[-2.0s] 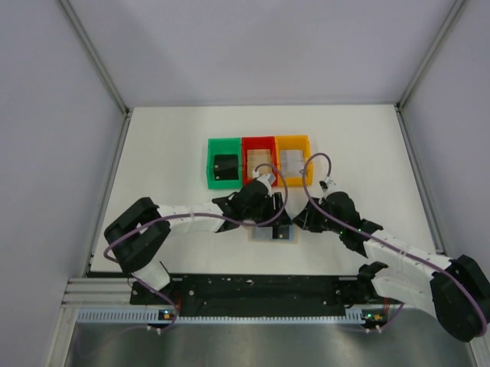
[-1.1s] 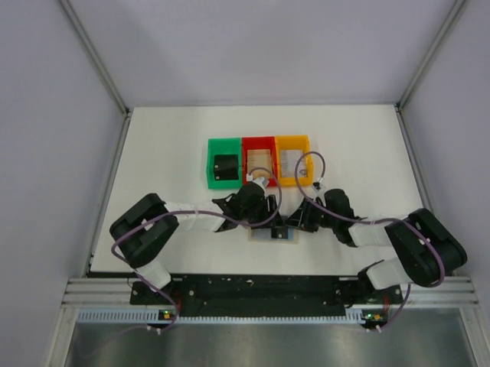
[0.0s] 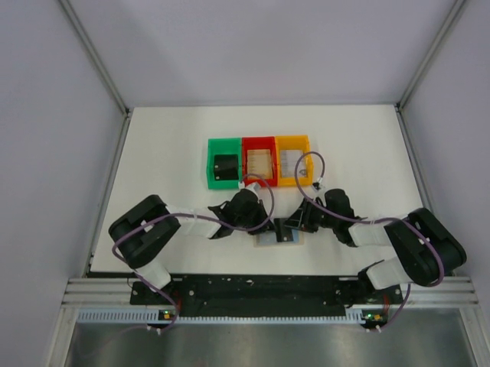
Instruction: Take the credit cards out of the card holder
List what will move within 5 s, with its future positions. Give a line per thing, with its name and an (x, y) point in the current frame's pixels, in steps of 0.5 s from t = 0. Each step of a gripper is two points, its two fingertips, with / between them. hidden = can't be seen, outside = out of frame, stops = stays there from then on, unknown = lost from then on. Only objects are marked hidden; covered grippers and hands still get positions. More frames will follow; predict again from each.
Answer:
black credit card: (284, 229) (278, 229) (276, 229) (278, 229) (269, 226) (246, 204) (245, 219) (245, 225) (247, 219) (248, 209) (237, 190)
robot's left gripper: (277, 229)/(277, 229) (269, 225)/(269, 225) (266, 229)/(270, 227) (273, 229)/(276, 228) (267, 225)/(267, 225) (243, 204)/(243, 204) (241, 220)/(241, 220) (242, 225)/(242, 225) (234, 203)/(239, 214) (241, 201)/(244, 209) (244, 210)/(244, 210)
robot's right gripper: (284, 223)/(287, 224) (284, 224)/(288, 225) (284, 224)/(288, 225) (285, 224)/(288, 225) (284, 224)/(288, 225) (284, 225)/(290, 226) (271, 213)/(275, 203) (257, 226)/(256, 219) (258, 218)/(258, 218) (258, 211)/(258, 211) (259, 210)/(259, 210)

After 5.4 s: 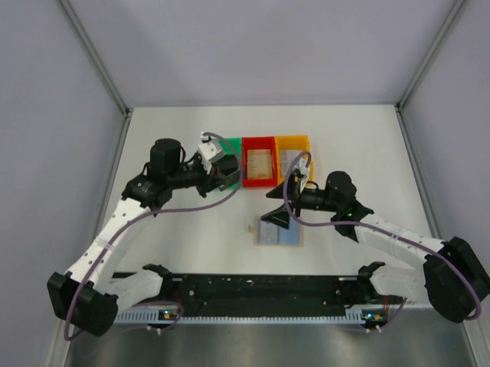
black credit card: (228, 174) (224, 159) (226, 164) stops
robot's left gripper: (228, 180)/(228, 180) (219, 153)/(219, 153) (223, 170)/(223, 170) (221, 165)/(224, 170) (209, 135)/(223, 143) (242, 204)/(252, 207) (267, 219)/(270, 219) (266, 230)/(266, 230) (268, 231)/(268, 231) (261, 231)/(261, 231) (259, 230)/(259, 230)
robot's right gripper: (262, 217)/(266, 196) (264, 221)/(271, 200) (264, 221)/(270, 200) (264, 222)/(270, 202) (266, 219)/(276, 202) (269, 222)/(284, 216) (272, 227)/(279, 228) (276, 228)/(280, 229) (274, 229)/(275, 229) stops

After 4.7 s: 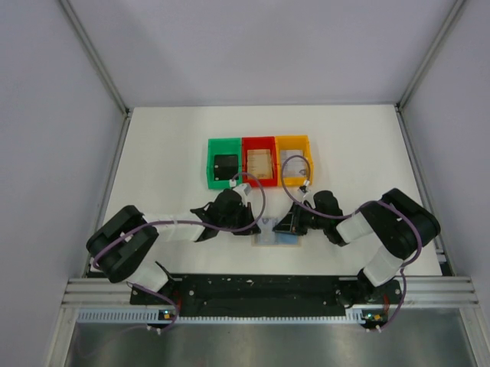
silver credit card: (267, 231) (267, 231) (271, 230) (272, 230) (276, 229) (283, 226) (285, 212) (285, 204) (281, 203) (274, 205) (269, 224)
robot's left gripper: (260, 230)/(260, 230) (260, 230)/(260, 230) (259, 229)/(259, 229) (260, 230)/(260, 230) (260, 229)/(260, 229) (255, 231)/(258, 231) (262, 218)/(271, 218) (279, 217)/(282, 217) (281, 214)/(281, 214) (266, 214)/(266, 214) (258, 229)/(258, 229)
robot's right gripper: (274, 229)/(275, 229) (274, 230)/(274, 230) (278, 228)/(278, 228) (276, 229)/(279, 230) (280, 228)/(280, 228) (289, 224)/(289, 224) (291, 212)/(291, 212) (293, 204)/(293, 204) (293, 204)/(293, 204) (289, 211)/(291, 210) (288, 209)/(292, 199)

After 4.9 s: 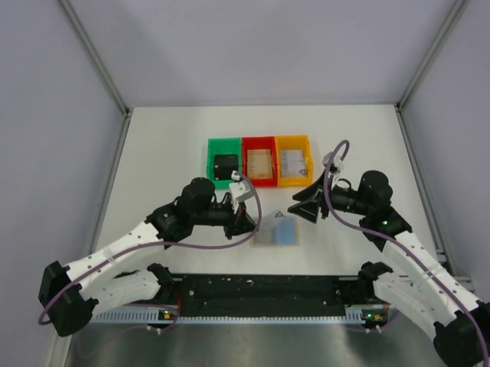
silver credit card: (269, 223) (268, 228) (266, 229) (265, 225) (285, 184) (294, 168) (295, 164) stops
robot's left gripper: (258, 228)/(258, 228) (253, 234)/(253, 234) (253, 234)/(253, 234) (246, 222)/(250, 232) (190, 186)/(210, 197) (175, 181)/(198, 188) (176, 182)/(198, 188) (176, 181)/(198, 188) (182, 183)/(203, 190) (231, 203)/(244, 209) (254, 223)/(264, 224)
robot's right gripper: (289, 208)/(293, 197) (280, 222)/(279, 212) (272, 227)/(271, 220) (271, 223)/(271, 223) (296, 173)/(296, 173) (305, 159)/(305, 159) (296, 163)/(296, 163) (295, 166)/(301, 163) (300, 155)/(311, 150) (282, 206)/(291, 203) (275, 223)/(284, 222)

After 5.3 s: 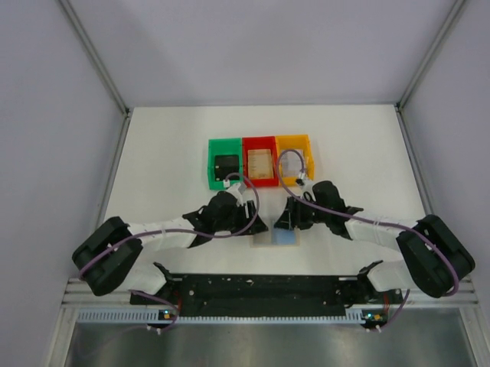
beige card holder with blue sleeves: (274, 231) (276, 231) (276, 231) (279, 231) (283, 231) (284, 231) (284, 231) (285, 231) (288, 232) stops
robot's left gripper: (256, 229)/(268, 228) (255, 231)/(268, 229) (253, 230)/(267, 228) (260, 232)/(270, 230) (270, 225)/(279, 222) (273, 227)/(283, 224) (263, 229)/(276, 227) (265, 231)/(277, 229) (271, 231)/(283, 228) (282, 228)/(288, 225) (278, 226)/(286, 223)
robot's right gripper: (275, 226)/(284, 224) (276, 227)/(285, 226) (276, 226)/(285, 225) (275, 226)/(284, 225) (277, 225)/(285, 224) (283, 220)/(292, 219) (284, 226)/(294, 224) (283, 226)/(292, 225) (281, 226)/(290, 225) (282, 226)/(289, 226) (287, 226)/(295, 224)

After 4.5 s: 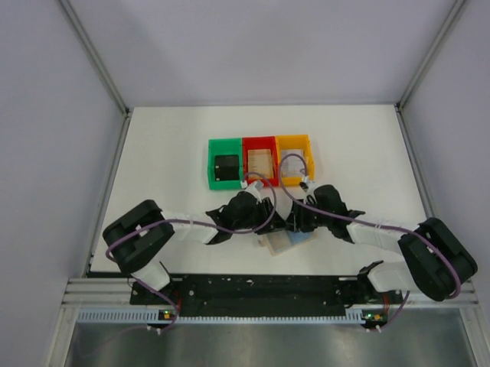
beige card holder with blue sleeves: (289, 234) (289, 235) (289, 235) (288, 235) (287, 234) (285, 232) (280, 231) stops
robot's left gripper: (282, 227)/(289, 225) (276, 226)/(285, 224) (253, 238)/(264, 237) (258, 246)/(261, 246) (257, 249)/(257, 249) (255, 244)/(255, 244) (249, 244)/(249, 244) stops
robot's right gripper: (282, 227)/(288, 226) (288, 226)/(296, 224) (279, 235)/(289, 229) (277, 240)/(289, 231) (270, 242)/(287, 230) (276, 232)/(290, 223) (285, 222)/(298, 214) (280, 223)/(293, 215) (279, 229)/(294, 222) (276, 231)/(290, 225) (259, 239)/(270, 233)

